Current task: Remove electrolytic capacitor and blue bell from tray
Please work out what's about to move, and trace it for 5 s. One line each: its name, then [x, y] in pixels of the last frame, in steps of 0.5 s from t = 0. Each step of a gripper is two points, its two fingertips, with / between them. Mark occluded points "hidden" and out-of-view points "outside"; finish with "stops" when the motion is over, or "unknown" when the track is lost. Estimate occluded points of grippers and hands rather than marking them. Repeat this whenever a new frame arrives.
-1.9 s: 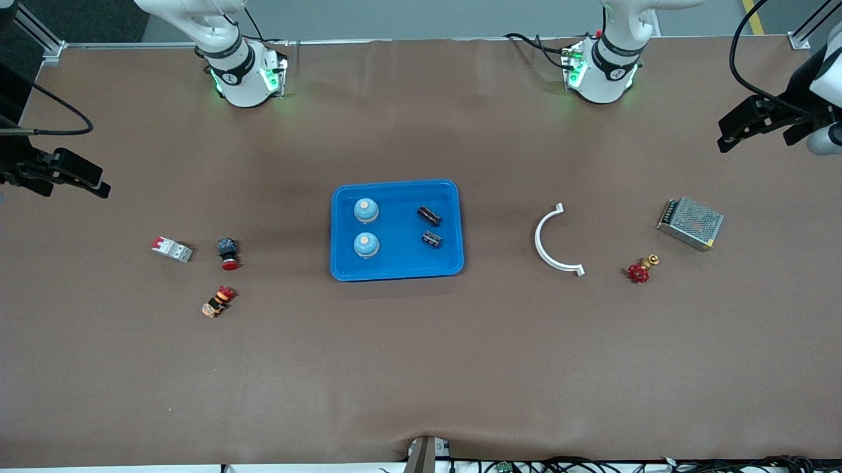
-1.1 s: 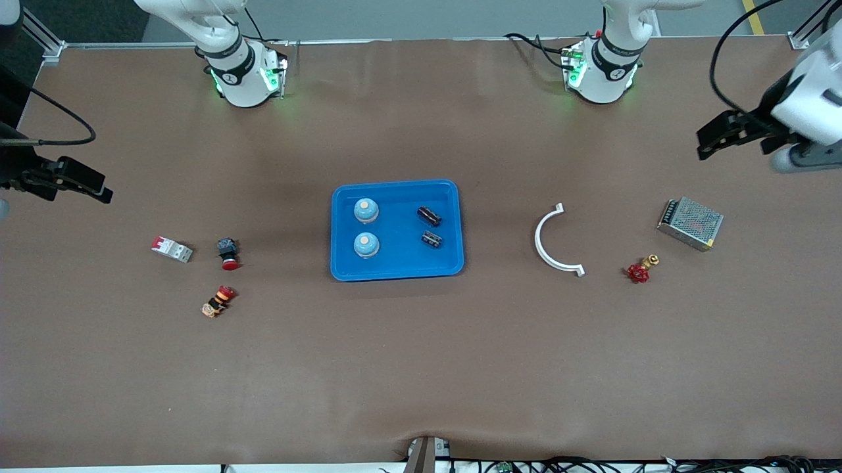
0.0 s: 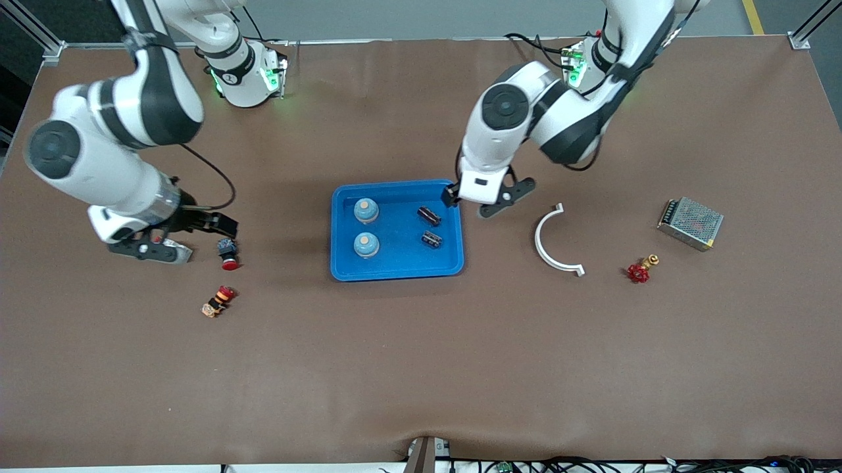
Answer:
blue bell: [366, 244] [366, 244] [366, 244] [366, 244] [366, 244] [366, 244] [368, 247] [371, 249] [342, 253] [292, 261] [234, 272]
robot's left gripper: [453, 204]/[483, 186] [425, 216]/[446, 196] [415, 217]/[432, 199] [420, 215]/[428, 207] [440, 224]/[450, 216] [506, 226]/[517, 218] [549, 229]/[560, 221] [567, 227]/[578, 219] [568, 219]/[579, 212] [576, 209]/[586, 201] [571, 208]/[581, 201]
robot's right gripper: [196, 229]/[236, 234] [281, 237]/[315, 246] [307, 249]/[338, 260] [334, 241]/[364, 252] [350, 231]/[380, 241] [352, 235]/[383, 244] [358, 236]/[388, 245] [365, 240]/[386, 247] [347, 228]/[370, 237] [280, 247]/[305, 251] [223, 259]/[249, 260]

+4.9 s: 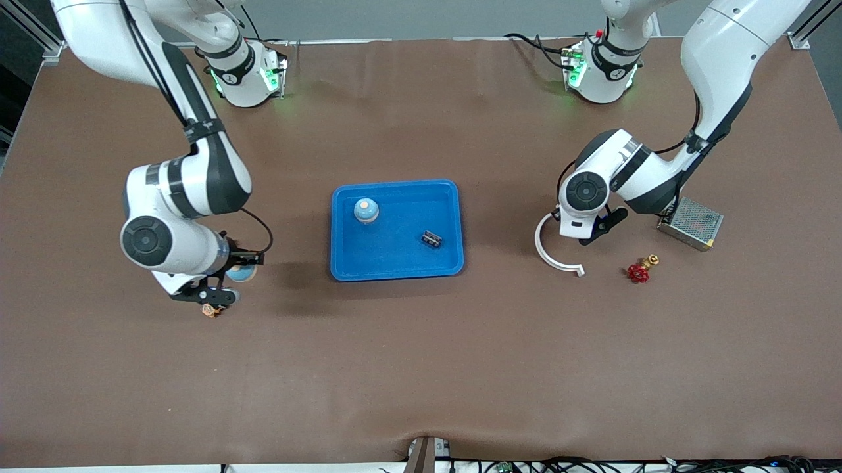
blue bell: [241, 271] [192, 279] [174, 285] [164, 290] [157, 294] stops
robot's left gripper: [571, 207]/[581, 199] [584, 218]/[594, 211] [583, 226]/[593, 219] [580, 239]/[608, 218] [596, 240]/[633, 215] [610, 247]/[650, 222] [564, 237]/[606, 216] [476, 231]/[512, 210] [425, 235]/[451, 211] [420, 239]/[436, 217] [426, 245]/[436, 229]
robot's right gripper: [229, 258]/[255, 260] [182, 270]/[207, 269] [162, 279]/[186, 277] [150, 284]/[174, 282] [147, 289]/[170, 286] [132, 289]/[167, 285] [125, 279]/[162, 274] [162, 273]/[198, 275] [209, 255]/[243, 259] [265, 237]/[297, 245] [309, 215]/[339, 226]

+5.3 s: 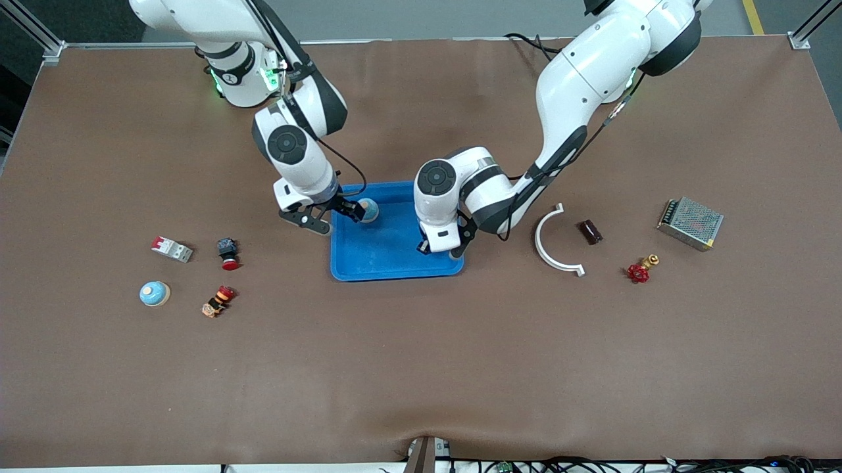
blue bell: [366, 210] [366, 210] [366, 210] [366, 211] [365, 213] [355, 217] [328, 222] [289, 227] [260, 220] [231, 214] [205, 213]
robot's left gripper: [432, 247]/[438, 237] [453, 256]/[460, 245] [541, 246]/[550, 236] [596, 244]/[605, 235] [637, 237]/[647, 229] [631, 231]/[641, 224] [634, 240]/[646, 232] [628, 253]/[655, 232] [627, 269]/[656, 246] [668, 259]/[709, 242] [701, 253]/[751, 244]
robot's right gripper: [325, 208]/[355, 219] [340, 202]/[370, 213] [351, 203]/[380, 213] [355, 202]/[382, 211] [360, 204]/[379, 212] [353, 206]/[373, 215] [318, 208]/[340, 217] [280, 215]/[304, 222] [252, 209]/[276, 214] [222, 208]/[246, 210] [197, 209]/[219, 209]

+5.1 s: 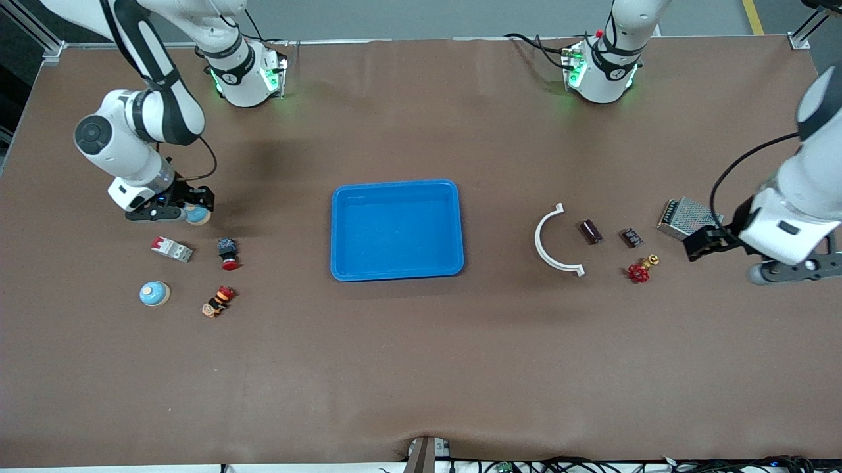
robot's left gripper: [694, 257]/[747, 249] [637, 273]/[693, 269] [632, 266]/[688, 260] [729, 217]/[793, 215] [731, 171]/[792, 169] [731, 151]/[790, 148] [714, 147]/[773, 146] [706, 145]/[766, 144] [707, 144]/[767, 144] [708, 144]/[767, 144] [718, 147]/[783, 144]
robot's right gripper: [188, 209]/[211, 208] [169, 212]/[192, 210] [177, 217]/[199, 215] [171, 216]/[202, 214] [170, 216]/[202, 214] [170, 216]/[202, 214] [171, 214]/[203, 211] [171, 214]/[203, 211] [172, 209]/[203, 206] [165, 217]/[197, 216] [166, 217]/[198, 216]

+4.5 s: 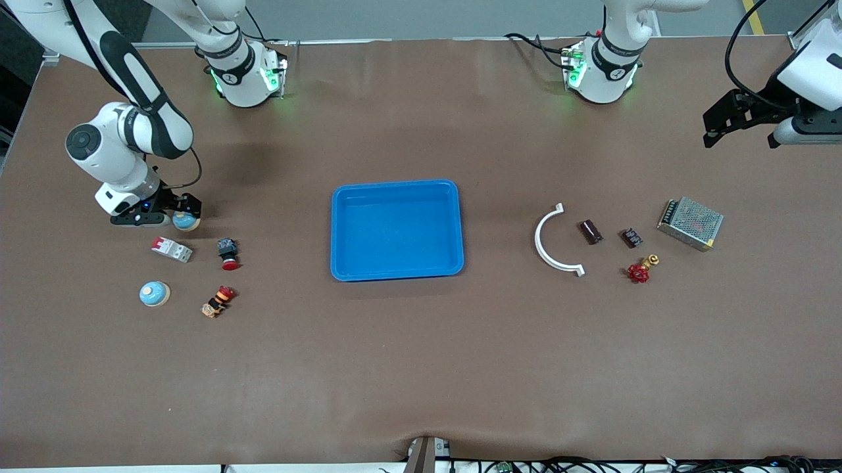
robot's left gripper: [708, 144]/[767, 144] [718, 147]/[782, 144] [710, 156]/[772, 154] [721, 156]/[780, 152] [727, 145]/[788, 141] [715, 154]/[775, 148] [715, 155]/[773, 150] [714, 159]/[773, 154] [728, 168]/[787, 160] [729, 159]/[785, 153] [717, 152]/[774, 147]
robot's right gripper: [165, 217]/[197, 216] [166, 217]/[198, 216] [161, 207]/[193, 206] [142, 196]/[177, 195] [144, 200]/[180, 203] [130, 197]/[168, 200] [89, 185]/[133, 189] [57, 173]/[105, 179] [24, 168]/[77, 175] [19, 173]/[71, 182] [20, 172]/[72, 182]

